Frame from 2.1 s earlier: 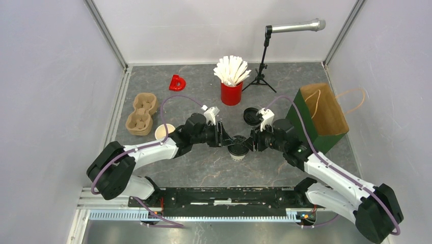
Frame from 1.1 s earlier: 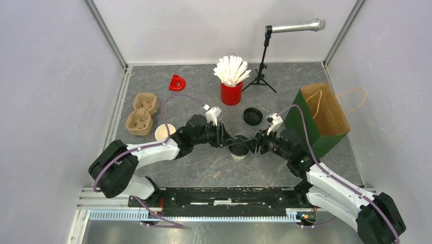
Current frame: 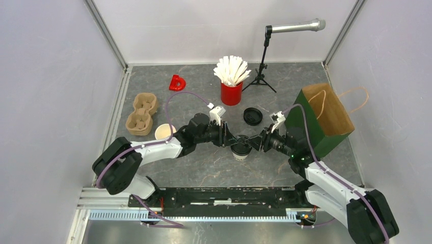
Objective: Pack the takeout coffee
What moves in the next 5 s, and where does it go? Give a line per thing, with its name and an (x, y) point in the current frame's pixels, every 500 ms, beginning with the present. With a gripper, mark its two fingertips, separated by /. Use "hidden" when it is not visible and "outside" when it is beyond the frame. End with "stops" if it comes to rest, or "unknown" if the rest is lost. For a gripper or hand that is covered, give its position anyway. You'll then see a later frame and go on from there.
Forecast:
robot's left gripper: (233, 139)/(238, 141) (233, 139)/(237, 141) (234, 139)/(238, 141) (231, 141)/(237, 142) (229, 142)/(236, 143) (228, 142)/(233, 143) (224, 140)/(231, 140) (197, 111)/(213, 115) (176, 132)/(194, 136) (174, 135)/(192, 139) (173, 135)/(191, 139)
robot's right gripper: (246, 141)/(250, 138) (247, 142)/(250, 140) (246, 142)/(250, 140) (244, 138)/(252, 135) (247, 136)/(253, 133) (239, 145)/(243, 142) (237, 142)/(243, 137) (231, 141)/(244, 128) (233, 146)/(245, 132) stops

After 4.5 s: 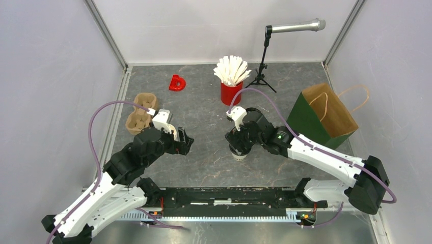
white coffee cup with black lid: (240, 148) (239, 148) (238, 148) (239, 148) (239, 147) (239, 147) (240, 146) (239, 146) (238, 144) (229, 136) (202, 117)
robot's left gripper: (174, 135)/(192, 139) (173, 135)/(191, 139) (172, 135)/(191, 139) (172, 134)/(190, 139) (172, 135)/(190, 139) (165, 133)/(184, 136) (163, 133)/(182, 136) (163, 133)/(183, 136) (164, 133)/(183, 136) (164, 133)/(183, 136) (159, 132)/(179, 135)
robot's right gripper: (232, 145)/(245, 131) (230, 145)/(243, 131) (232, 146)/(244, 132) (233, 148)/(245, 134) (233, 148)/(244, 134) (226, 142)/(237, 130) (225, 140)/(237, 125) (234, 148)/(245, 133) (234, 148)/(244, 134) (228, 143)/(239, 130) (198, 115)/(210, 106)

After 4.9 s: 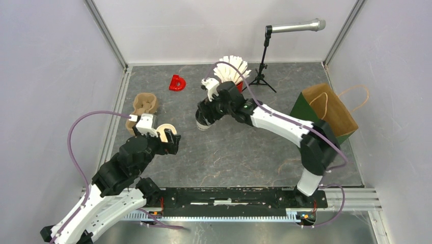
white coffee cup with black lid: (204, 119) (193, 110) (192, 107) (194, 108) (200, 110) (202, 112) (202, 112) (204, 111) stops
robot's left gripper: (160, 132)/(179, 135) (159, 133)/(179, 135) (160, 133)/(180, 135) (160, 133)/(180, 135) (164, 123)/(183, 122) (170, 107)/(183, 100) (185, 107)/(195, 101) (189, 113)/(197, 106) (191, 113)/(198, 107) (193, 110)/(201, 105) (195, 109)/(203, 105)
robot's right gripper: (201, 118)/(213, 108) (189, 108)/(202, 100) (186, 106)/(200, 98) (185, 104)/(199, 95) (195, 114)/(207, 103) (197, 113)/(208, 102) (196, 113)/(207, 102) (197, 110)/(208, 100) (197, 111)/(208, 101) (199, 110)/(209, 100) (201, 109)/(212, 99)

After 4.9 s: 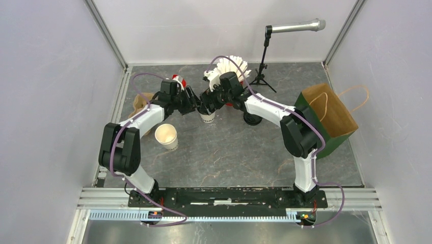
robot's left gripper: (195, 110)/(203, 105) (196, 109)/(204, 105) (197, 88)/(210, 82) (177, 106)/(192, 106) (168, 133)/(184, 133) (167, 144)/(181, 139) (166, 156)/(182, 151) (167, 153)/(183, 150) stops
robot's right gripper: (201, 110)/(212, 99) (203, 105)/(215, 95) (217, 99)/(230, 86) (264, 96)/(284, 84) (294, 83)/(319, 73) (308, 89)/(333, 85) (294, 98)/(316, 93) (291, 108)/(305, 103) (296, 104)/(296, 104) (293, 89)/(315, 85) (299, 100)/(323, 95)

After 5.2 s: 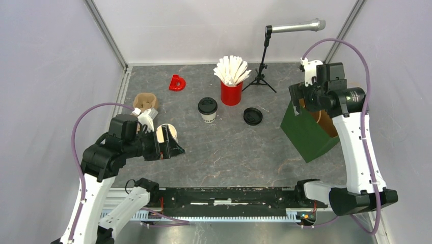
green paper bag: (317, 123) (317, 119) (319, 115) (255, 133) (236, 137) stops
robot's left gripper: (168, 153)/(184, 151) (168, 153)/(184, 151) (168, 153)/(184, 151) (168, 152)/(184, 150) (160, 142)/(179, 137) (148, 120)/(166, 109) (141, 115)/(157, 103) (132, 114)/(145, 102) (131, 114)/(143, 108) (134, 106)/(146, 105) (133, 104)/(143, 103)
robot's right gripper: (296, 108)/(318, 102) (299, 110)/(302, 109) (307, 96)/(307, 96) (246, 116)/(246, 116) (216, 135)/(216, 135) (222, 143)/(222, 138) (220, 140)/(222, 117) (235, 128)/(248, 102) (241, 124)/(256, 99) stops

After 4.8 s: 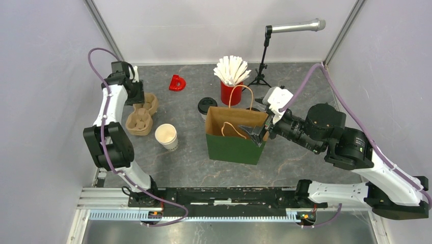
brown cardboard cup carrier: (142, 113) (142, 113) (142, 113) (142, 112) (144, 106) (156, 95) (189, 87) (213, 89) (227, 98) (231, 106) (233, 113)
robot's left gripper: (133, 104)/(142, 103) (137, 109)/(146, 108) (138, 111)/(146, 110) (139, 111)/(145, 111) (139, 108)/(145, 107) (157, 90)/(163, 90) (192, 81)/(197, 84) (211, 85)/(215, 91) (226, 96)/(228, 102) (231, 103)/(232, 109) (233, 110)/(234, 116)
robot's right gripper: (239, 123)/(254, 99) (241, 122)/(256, 97) (240, 121)/(255, 97) (240, 121)/(255, 96) (238, 122)/(253, 98) (237, 120)/(254, 97) (255, 106)/(279, 89) (245, 121)/(263, 98) (231, 135)/(237, 114) (229, 131)/(229, 130) (232, 134)/(232, 134)

